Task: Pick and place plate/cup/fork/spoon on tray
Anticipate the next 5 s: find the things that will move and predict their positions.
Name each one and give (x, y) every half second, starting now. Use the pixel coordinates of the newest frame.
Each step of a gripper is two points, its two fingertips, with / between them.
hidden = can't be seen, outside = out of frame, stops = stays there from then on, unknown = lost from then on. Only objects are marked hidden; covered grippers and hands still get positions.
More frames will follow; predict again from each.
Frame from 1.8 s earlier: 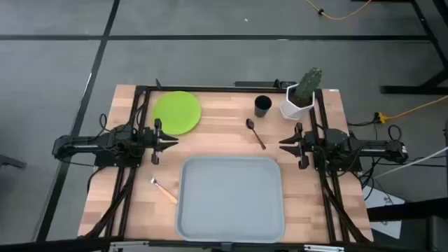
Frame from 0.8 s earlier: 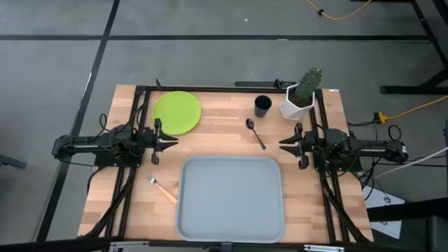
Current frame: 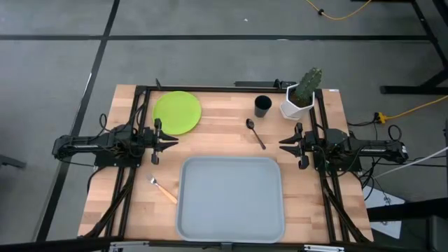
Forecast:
robot's left gripper: (179, 140)/(179, 143) (179, 140)/(179, 143) (179, 140)/(179, 143) (178, 140)/(177, 142) (177, 141)/(177, 143) (171, 156)/(170, 158) (173, 182)/(173, 184) (160, 192)/(162, 193) (164, 196)/(166, 197) (161, 184)/(163, 185) (159, 176)/(161, 177)

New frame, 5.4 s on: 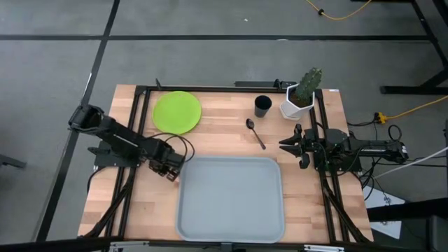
fork with wooden handle: hidden hidden hidden (196, 126) (197, 128) (202, 127) (208, 126) (209, 125) (212, 123) hidden hidden
robot's left gripper: (160, 167)/(161, 168) (175, 136)/(176, 137) (179, 137)/(181, 138) (187, 140)/(188, 141) (200, 138)/(201, 140) (195, 144)/(196, 145) (214, 137)/(215, 138) (210, 137)/(211, 138) (217, 141)/(218, 142) (224, 120)/(226, 122) (212, 108)/(213, 109)

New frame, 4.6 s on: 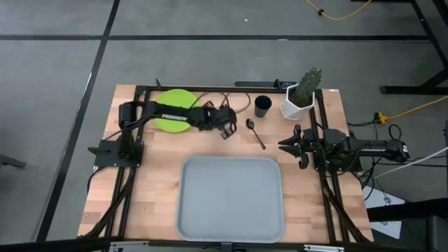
fork with wooden handle: hidden hidden (215, 122) (215, 125) (211, 131) (210, 134) (210, 132) (208, 131) (206, 130) hidden hidden
robot's left gripper: (222, 116)/(223, 118) (209, 108)/(210, 109) (208, 110)/(210, 111) (206, 117)/(207, 118) (205, 125)/(207, 126) (231, 133)/(232, 135) (232, 131)/(233, 132) (222, 110)/(223, 111) (195, 121)/(196, 122) (193, 131)/(194, 133) (213, 137)/(214, 139)

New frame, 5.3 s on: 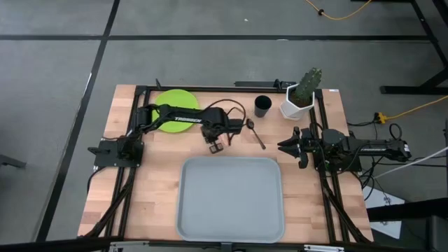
robot's left gripper: (206, 135)/(206, 137) (177, 137)/(177, 139) (182, 125)/(183, 127) (180, 120)/(181, 121) (180, 120)/(181, 121) (180, 120)/(181, 121) (180, 120)/(181, 121) (180, 120)/(181, 121) (179, 121)/(180, 122) stops
robot's right gripper: (278, 148)/(277, 145) (285, 132)/(284, 128) (268, 104)/(271, 100) (256, 107)/(258, 103) (259, 111)/(259, 106) (259, 107)/(260, 103) (262, 111)/(263, 107) (261, 106)/(261, 105) (254, 105)/(254, 105) (259, 140)/(259, 140) (270, 168)/(270, 167)

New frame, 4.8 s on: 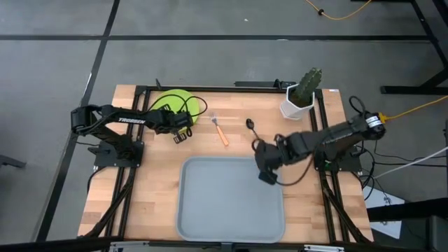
green plate: (175, 111) (175, 111) (175, 111) (175, 111) (175, 111) (175, 111) (175, 111) (175, 111) (175, 109) (179, 110) (204, 135)
robot's left gripper: (176, 121)/(177, 123) (176, 121)/(177, 123) (176, 121)/(177, 123) (173, 116)/(174, 117) (178, 130)/(179, 132) (180, 134)/(180, 136) (178, 130)/(178, 132) (177, 132)/(177, 134) (176, 130)/(176, 132) (181, 124)/(181, 125) (198, 147)/(198, 147)
robot's right gripper: (266, 162)/(266, 162) (265, 174)/(266, 173) (264, 176)/(265, 173) (252, 166)/(253, 163) (251, 164)/(252, 161) (259, 164)/(260, 162) (259, 162)/(260, 159) (259, 162)/(260, 159) (259, 162)/(260, 159) (259, 162)/(260, 159) (264, 154)/(265, 151)

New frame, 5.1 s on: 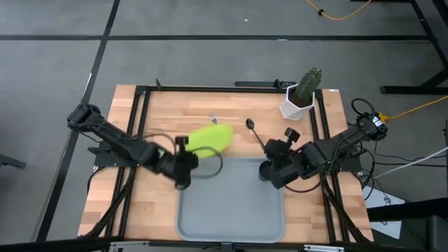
green plate: (209, 141) (213, 174) (217, 187) (215, 188) (212, 189) (212, 189) (212, 189) (213, 189) (214, 192) (215, 195) (216, 198)
robot's left gripper: (198, 156)/(198, 156) (202, 197)/(202, 197) (203, 208)/(203, 210) (206, 207)/(205, 210) (205, 210)/(205, 214) (198, 171)/(198, 175) (193, 157)/(194, 161) (193, 163)/(194, 167) (194, 171)/(194, 174) (191, 180)/(192, 183) (183, 157)/(183, 161)
robot's right gripper: (266, 148)/(268, 145) (264, 143)/(266, 141) (262, 145)/(263, 143) (259, 148)/(261, 146) (259, 149)/(261, 147) (259, 149)/(261, 147) (259, 150)/(261, 148) (259, 150)/(261, 148) (259, 150)/(261, 148) (256, 147)/(258, 145) (243, 115)/(244, 113)

